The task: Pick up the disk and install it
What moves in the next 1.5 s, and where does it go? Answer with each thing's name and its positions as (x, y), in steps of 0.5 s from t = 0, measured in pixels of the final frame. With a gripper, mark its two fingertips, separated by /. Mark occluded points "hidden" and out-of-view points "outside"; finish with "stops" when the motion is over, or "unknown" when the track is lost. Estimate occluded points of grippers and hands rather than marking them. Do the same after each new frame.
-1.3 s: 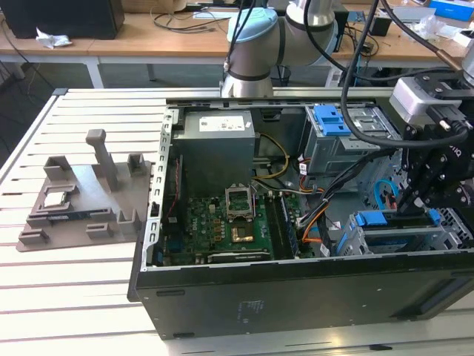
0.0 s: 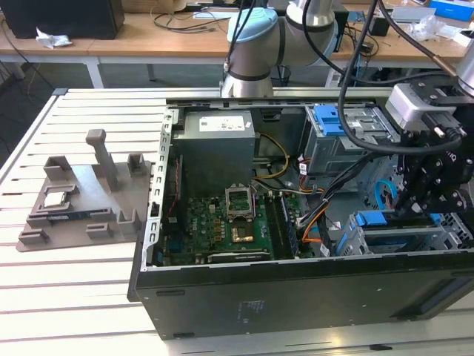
black robot gripper: (401, 217)/(396, 209) (406, 209)/(401, 201) (415, 199)/(409, 190) (425, 186)/(418, 177)

